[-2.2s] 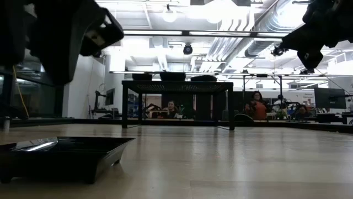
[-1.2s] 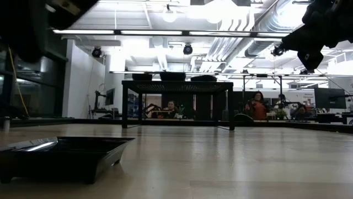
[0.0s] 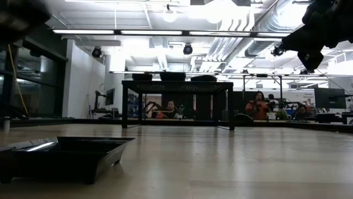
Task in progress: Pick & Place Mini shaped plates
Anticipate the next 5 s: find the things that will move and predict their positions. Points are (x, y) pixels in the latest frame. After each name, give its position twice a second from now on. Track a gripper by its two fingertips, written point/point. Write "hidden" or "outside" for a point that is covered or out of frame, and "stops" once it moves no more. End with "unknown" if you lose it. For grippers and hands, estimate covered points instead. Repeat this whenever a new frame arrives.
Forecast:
small black square plate: (62, 158) (62, 158) (62, 158) (62, 158) (62, 158) (62, 158) (62, 158) (62, 158) (60, 148) (51, 148) (38, 75)
robot's left gripper: outside outside outside outside (24, 131)/(34, 100) (12, 142)/(22, 112) (13, 153)/(25, 127) (31, 157)/(46, 134) (23, 159)/(28, 152) (29, 139)/(29, 139) (25, 71)/(25, 71)

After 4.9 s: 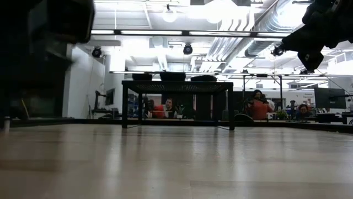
small black square plate: (30, 83) (88, 25) (123, 20) (135, 20) (135, 44) (135, 68) (137, 68) (140, 68) (142, 68) stops
robot's left gripper: (18, 86)/(18, 85) (98, 36)/(98, 36) (142, 34)/(142, 34) (156, 19)/(156, 19) (141, 49)/(141, 49) (137, 67)/(137, 67) (142, 62)/(142, 62) (146, 63)/(146, 63) (144, 68)/(144, 68) stops

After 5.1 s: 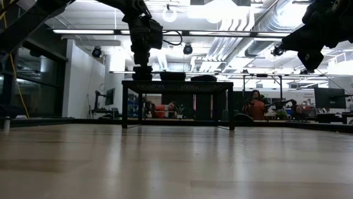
robot's left gripper: (145, 69)/(145, 69) (145, 69)/(145, 68) (144, 71)/(144, 69) (143, 69)/(142, 64) (168, 22)/(168, 19) (187, 1)/outside (167, 18)/(168, 13) (116, 46)/(114, 42) (98, 55)/(95, 51) (94, 55)/(91, 52) (94, 55)/(91, 52)

